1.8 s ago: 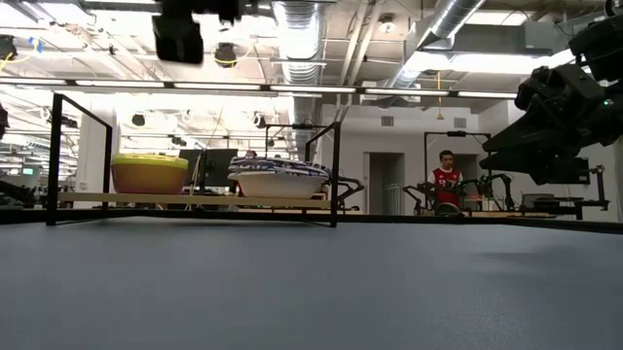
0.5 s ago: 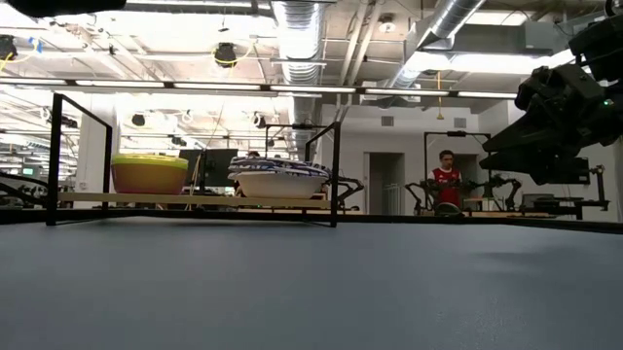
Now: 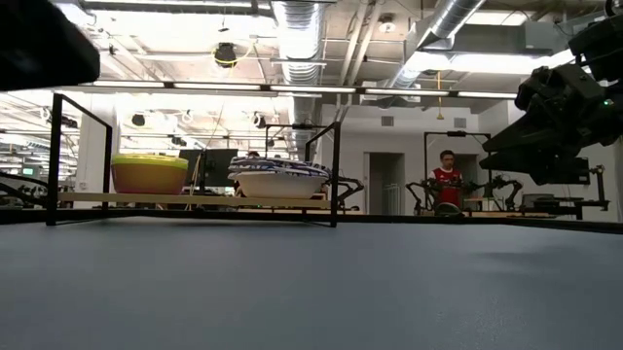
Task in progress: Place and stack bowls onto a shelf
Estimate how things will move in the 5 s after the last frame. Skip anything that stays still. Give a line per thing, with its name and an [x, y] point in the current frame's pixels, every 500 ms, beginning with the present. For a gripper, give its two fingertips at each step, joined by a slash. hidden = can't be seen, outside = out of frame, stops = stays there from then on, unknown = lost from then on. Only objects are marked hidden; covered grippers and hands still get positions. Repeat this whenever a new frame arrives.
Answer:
orange plastic bowl: hidden [19, 216] [19, 216] [23, 194] [28, 158] [164, 75] [183, 79] [168, 105] [154, 132] [155, 138] [155, 143]
robot's left gripper: outside outside outside outside outside [166, 57]/[166, 57] [166, 95]/[166, 95] [166, 110]/[166, 110] [156, 125]/[156, 125] [160, 138]/[160, 138] [161, 138]/[161, 138]

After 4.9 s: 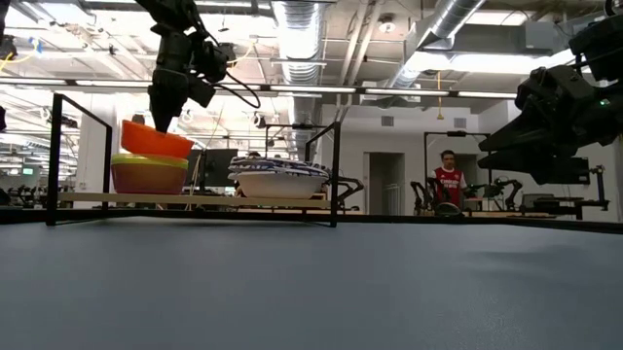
orange plastic bowl: [156, 142] [153, 146] [151, 151] [150, 162] stops
robot's left gripper: [161, 138]/[161, 138] [164, 139]/[164, 136] [167, 123]/[167, 122] [150, 143]/[150, 143] [173, 130]/[173, 130] outside outside outside outside [139, 21]/[139, 21] [146, 68]/[146, 68]
robot's right gripper: [481, 146]/[480, 164] [481, 146]/[480, 164] [481, 146]/[480, 164] [481, 146]/[480, 164] [480, 143]/[479, 161] [467, 81]/[465, 108] [488, 14]/[477, 42] [500, 21]/[489, 48] [489, 51]/[483, 75] [495, 51]/[485, 73] [487, 90]/[480, 108]

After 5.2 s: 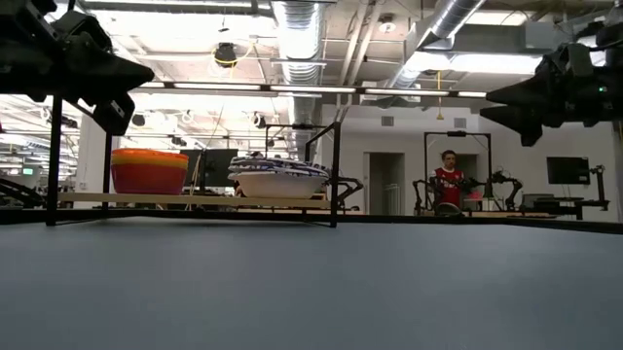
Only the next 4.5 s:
robot's right gripper: [487, 94]/[480, 110] [504, 79]/[486, 100] [477, 114]/[473, 127] stops

